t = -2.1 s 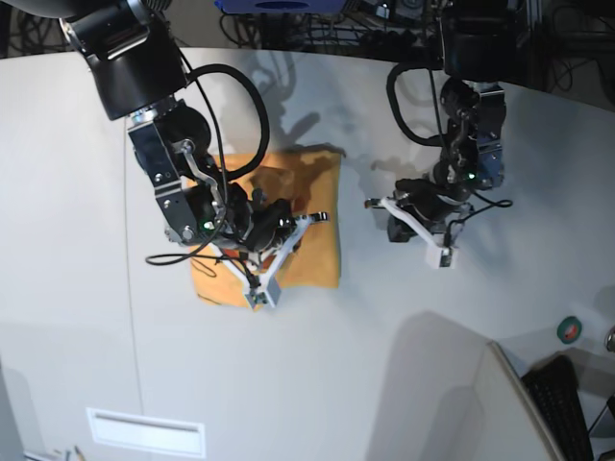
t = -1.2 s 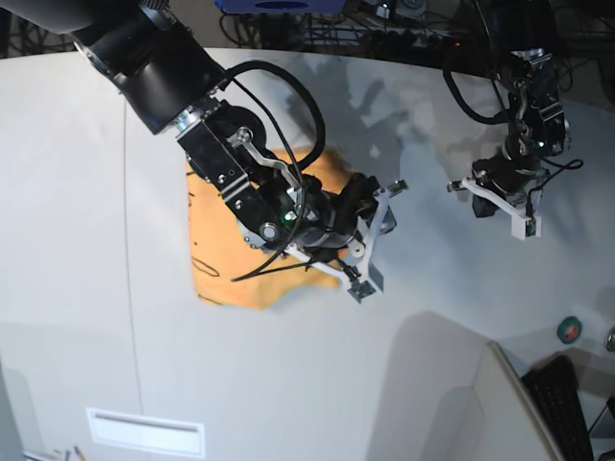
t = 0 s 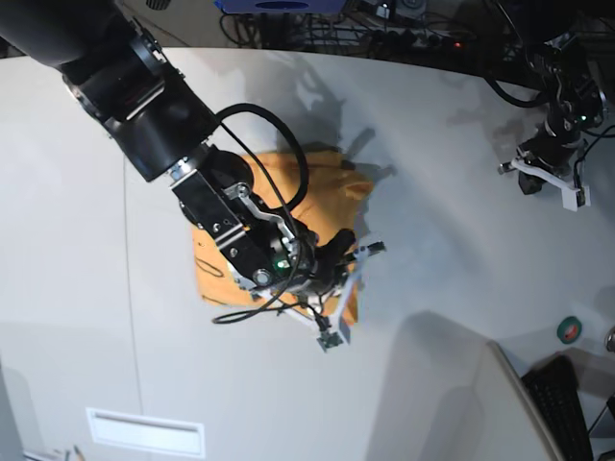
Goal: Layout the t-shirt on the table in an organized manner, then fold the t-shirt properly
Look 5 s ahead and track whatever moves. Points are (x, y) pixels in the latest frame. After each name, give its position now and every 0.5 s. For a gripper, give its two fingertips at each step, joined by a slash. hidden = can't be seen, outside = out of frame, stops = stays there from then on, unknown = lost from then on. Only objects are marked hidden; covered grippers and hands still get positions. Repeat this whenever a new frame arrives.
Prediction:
orange t-shirt: (273, 229) (273, 229) (276, 227) (283, 223) (294, 211) (304, 200) (307, 198) (307, 198) (306, 185) stops
robot's left gripper: (525, 188)/(525, 189) (545, 191)/(545, 192) (545, 185)/(545, 185) (545, 185)/(545, 185) (545, 185)/(545, 185) (535, 187)/(535, 187) (403, 212)/(403, 212) (380, 234)/(380, 234) (405, 234)/(405, 234) (534, 197)/(534, 197) (589, 187)/(589, 187)
robot's right gripper: (341, 293)/(341, 293) (385, 199)/(349, 216) (381, 190)/(335, 215) (355, 202)/(352, 204) (363, 190)/(359, 191) (373, 173)/(370, 175) (371, 172)/(368, 174) (370, 165)/(367, 167) (365, 159)/(362, 161) (388, 142)/(378, 151) (405, 155)/(397, 164)

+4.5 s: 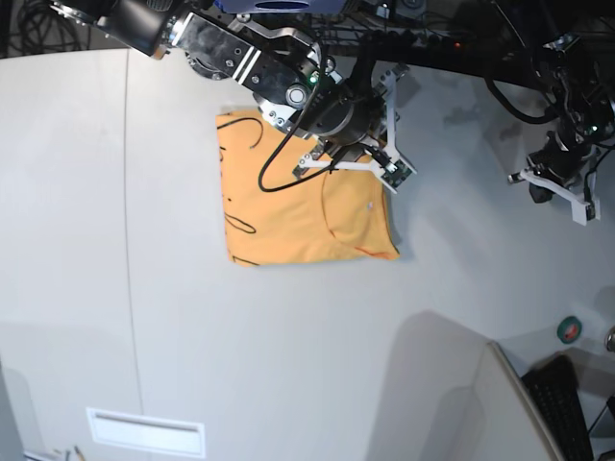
orange t-shirt: (306, 185) (306, 185) (306, 185) (306, 185) (306, 185) (307, 181) (322, 174) (269, 176) (244, 161) stops
robot's left gripper: (534, 197)/(534, 197) (589, 187)/(589, 187) (575, 155)/(575, 155) (482, 202)/(458, 211) (378, 197)/(341, 206) (361, 187)/(350, 190) (356, 214)/(353, 212) (259, 224)/(259, 219) (226, 208)/(226, 202) (224, 212)/(224, 206) (222, 277)/(221, 212)
robot's right gripper: (388, 142)/(378, 151) (405, 155)/(397, 164) (357, 156)/(357, 157) (338, 165)/(337, 165) (261, 196)/(260, 197) (254, 198)/(254, 198) (167, 230)/(166, 230) (100, 208)/(100, 208) (95, 201)/(95, 201) stops

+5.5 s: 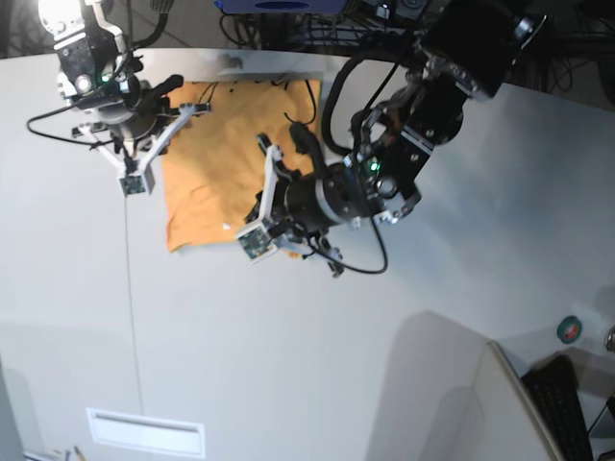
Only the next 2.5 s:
robot's left gripper: (259, 218)/(259, 218) (290, 119)/(290, 119) (291, 146)/(291, 146) (370, 114)/(370, 114) outside outside
robot's right gripper: (166, 155)/(165, 155) (216, 120)/(215, 121) (226, 117)/(225, 117) (130, 86)/(129, 87) outside outside

